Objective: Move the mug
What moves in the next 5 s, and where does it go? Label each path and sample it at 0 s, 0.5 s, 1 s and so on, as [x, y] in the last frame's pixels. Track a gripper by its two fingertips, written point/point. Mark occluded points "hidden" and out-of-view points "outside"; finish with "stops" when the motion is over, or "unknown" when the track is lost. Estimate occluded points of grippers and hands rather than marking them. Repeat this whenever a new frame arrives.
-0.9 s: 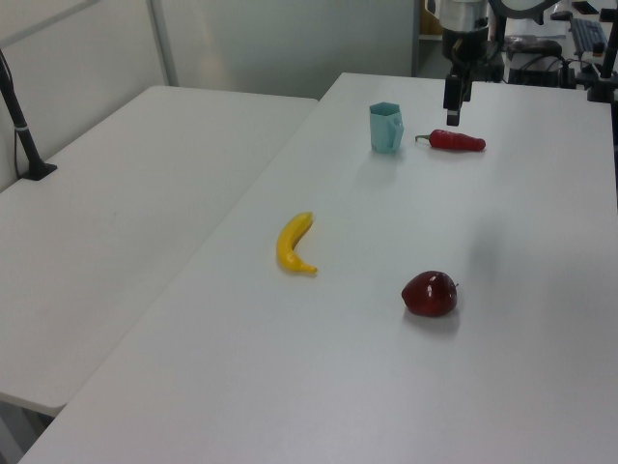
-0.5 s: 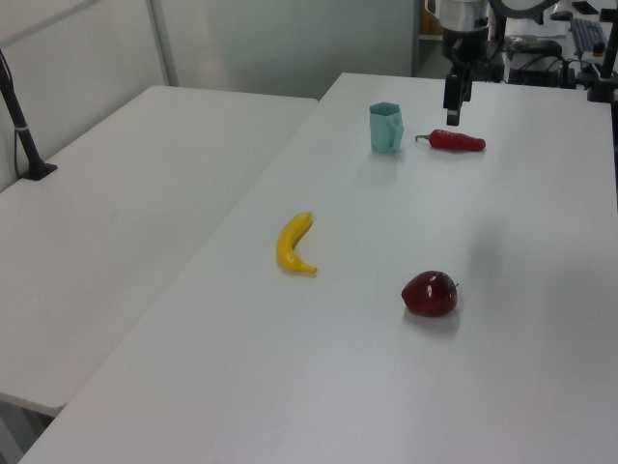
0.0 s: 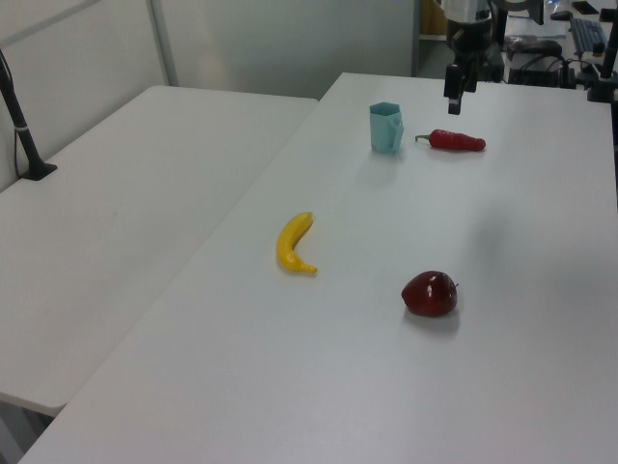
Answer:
teal hexagonal mug: [386, 128] [386, 128] [386, 128] [386, 128] [385, 128] [384, 126] [381, 127] [401, 162] [424, 195] [438, 204] [442, 205]
gripper: [470, 92]/[455, 112] [449, 101]/[422, 115] [432, 115]/[403, 125] [414, 130]/[388, 137] [404, 135]/[388, 140] [399, 136]/[392, 138] [396, 131]/[389, 134] [413, 161]/[407, 166] [453, 200]/[449, 207] [470, 204]/[463, 217] [479, 167]/[466, 197]

